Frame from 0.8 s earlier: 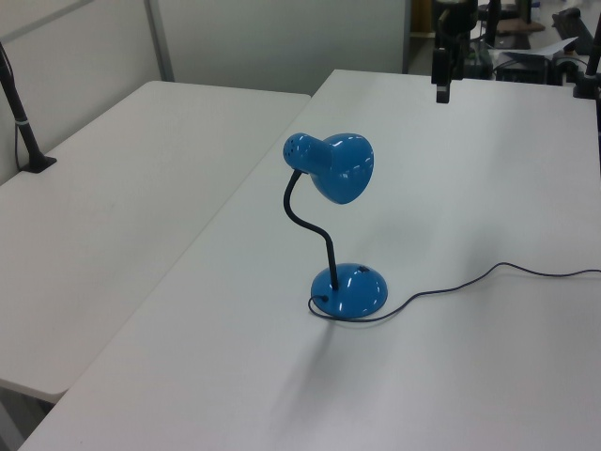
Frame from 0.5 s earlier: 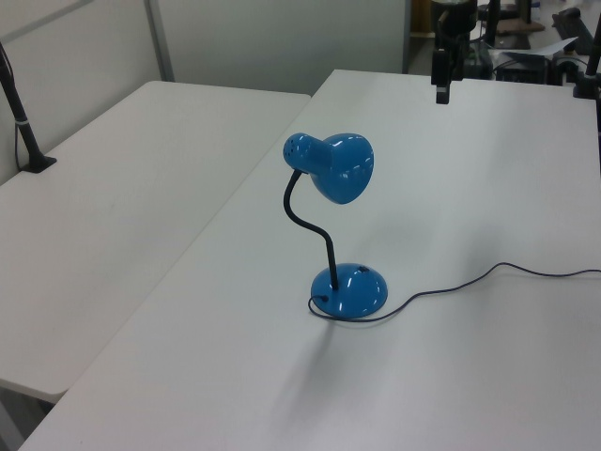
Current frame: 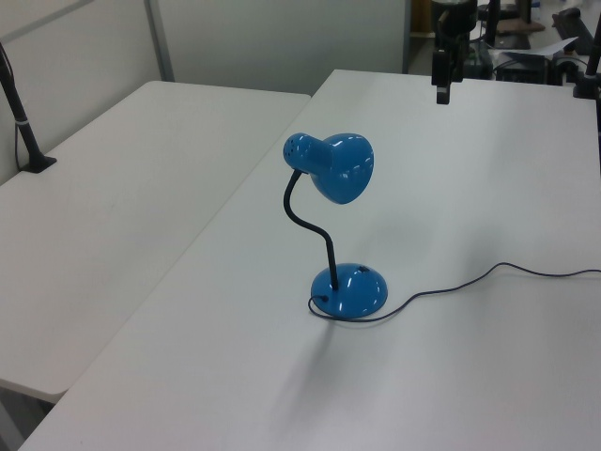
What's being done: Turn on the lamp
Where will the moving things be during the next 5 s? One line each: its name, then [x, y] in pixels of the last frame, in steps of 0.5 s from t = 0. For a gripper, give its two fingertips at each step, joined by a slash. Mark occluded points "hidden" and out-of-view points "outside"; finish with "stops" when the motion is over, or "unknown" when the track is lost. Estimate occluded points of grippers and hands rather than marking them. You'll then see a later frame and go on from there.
gripper: [455, 82]/[443, 103] [451, 96]/[447, 102] [435, 110]/[435, 110] [421, 171]/[421, 171] [413, 211]/[413, 211] [385, 240]/[385, 240] [366, 258]/[366, 258] [363, 263]/[364, 263] [362, 265]/[362, 265] [357, 265]/[357, 265] [357, 267]/[357, 267]

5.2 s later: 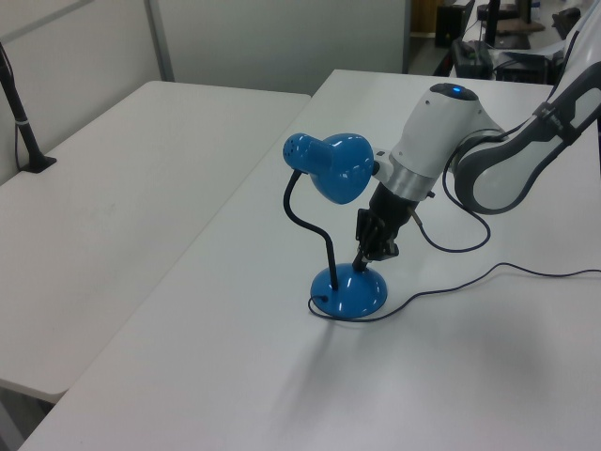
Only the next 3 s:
gripper: [357, 268]/[357, 268] [356, 269]/[356, 269] [376, 252]/[376, 252] [412, 189]/[412, 189] [437, 131]/[436, 132] [452, 85]/[446, 95] [455, 67]/[443, 87]

